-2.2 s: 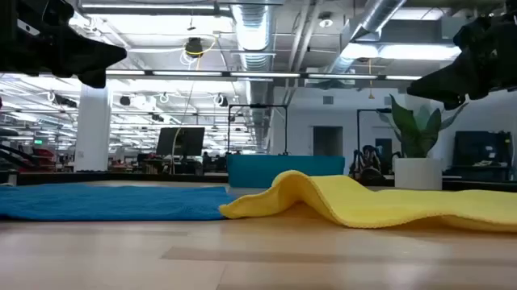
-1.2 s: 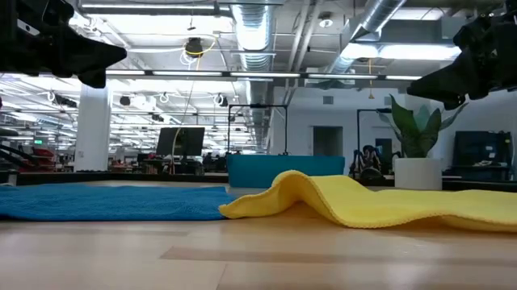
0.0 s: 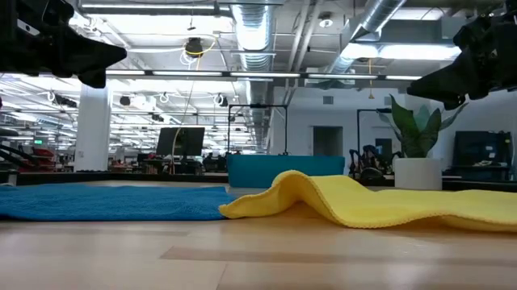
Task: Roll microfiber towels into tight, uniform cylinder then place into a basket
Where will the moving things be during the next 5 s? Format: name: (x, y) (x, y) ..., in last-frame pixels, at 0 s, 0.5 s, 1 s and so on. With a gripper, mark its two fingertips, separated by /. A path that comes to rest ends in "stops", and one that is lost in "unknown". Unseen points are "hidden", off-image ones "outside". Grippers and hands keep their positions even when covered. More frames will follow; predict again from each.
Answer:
robot's left gripper: (124, 55)/(124, 55) (125, 55)/(125, 55) (125, 55)/(125, 55) (125, 55)/(125, 55) (125, 55)/(124, 55) (125, 55)/(125, 55) (124, 55)/(124, 55) (113, 49)/(113, 49) (123, 56)/(110, 47) (127, 59)/(110, 43) outside

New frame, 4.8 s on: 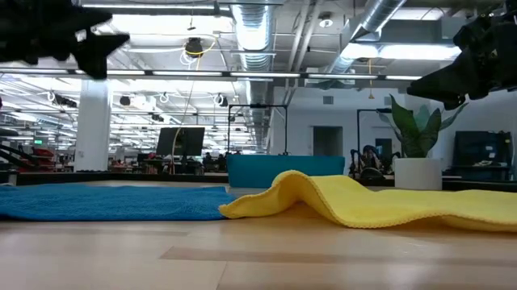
robot's left gripper: (127, 29)/(111, 10) outside (115, 47)/(88, 32) outside outside outside outside outside outside outside outside

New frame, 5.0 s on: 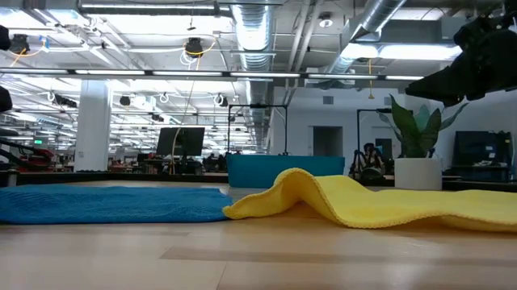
blue microfiber towel: (110, 204) (110, 204) (110, 204) (110, 204) (110, 204) (110, 203) (109, 202) (108, 202) (107, 201) (99, 195) (105, 189)
robot's right gripper: (408, 87)/(404, 91) (408, 48)/(403, 60) outside outside outside (250, 15)/(241, 31) (203, 131)/(193, 127) (209, 192)/(198, 186) (197, 217)/(186, 207) (218, 242)/(208, 232) (227, 223)/(226, 222)

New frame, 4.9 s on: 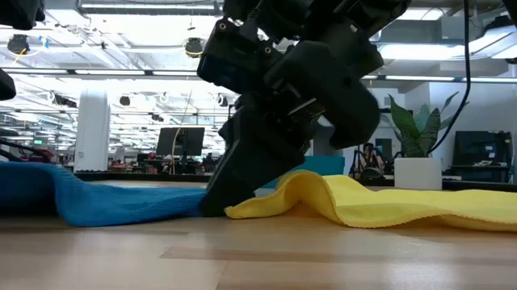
blue microfiber towel: (100, 198) (125, 153) (133, 97) (118, 87) (106, 83) (99, 81) (71, 77) (79, 113) (97, 158) (102, 172) (104, 177)
robot's left gripper: outside outside outside outside outside outside outside outside (21, 99)/(20, 99) (22, 126)/(21, 126) outside
robot's right gripper: (220, 233)/(219, 232) (238, 117)/(238, 117) outside outside outside outside outside (188, 57)/(188, 57) (203, 113)/(203, 113) (208, 133)/(208, 133) (200, 142)/(201, 142)

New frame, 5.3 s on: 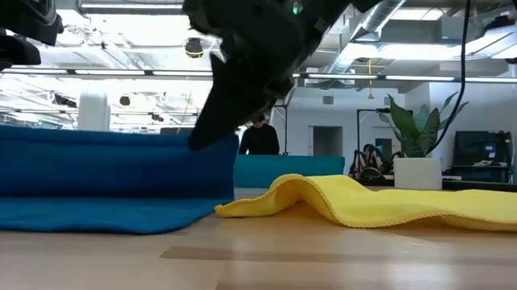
blue microfiber towel: (105, 180) (104, 179) (102, 183) (101, 188) (101, 191) (103, 195) (105, 204) (105, 207) (107, 207) (111, 207) (113, 207)
robot's right gripper: (193, 144)/(194, 144) (179, 143)/(180, 143) (170, 136)/(171, 137) (149, 157)/(150, 157) (149, 168)/(150, 169) (147, 167)/(151, 170) (149, 154)/(163, 170) (204, 95)/(205, 108) (186, 188)/(191, 186) (214, 194)/(218, 192) (248, 112)/(248, 112)

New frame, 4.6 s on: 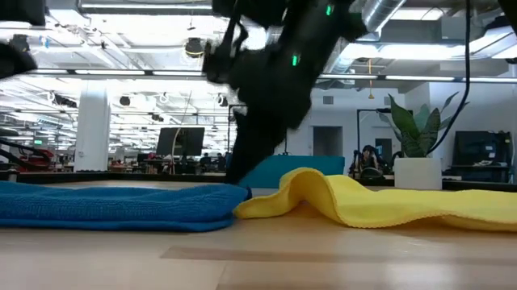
robot's left gripper: outside (8, 132)/outside (24, 182)/(9, 182) outside (2, 200)/outside (60, 190)/(53, 190) (46, 203)/(41, 203) (38, 195)/(31, 191) (142, 155)/(141, 155) (180, 171)/(180, 172) (181, 184)/(183, 186)
robot's right gripper: (227, 179)/(229, 178) (244, 124)/(244, 123) (199, 186)/(201, 185) (215, 200)/(217, 198) (220, 158)/(221, 158) (202, 140)/(203, 142) (201, 198)/(205, 197) (209, 190)/(212, 188) (228, 126)/(229, 127) (268, 108)/(268, 108) (275, 113)/(276, 114)

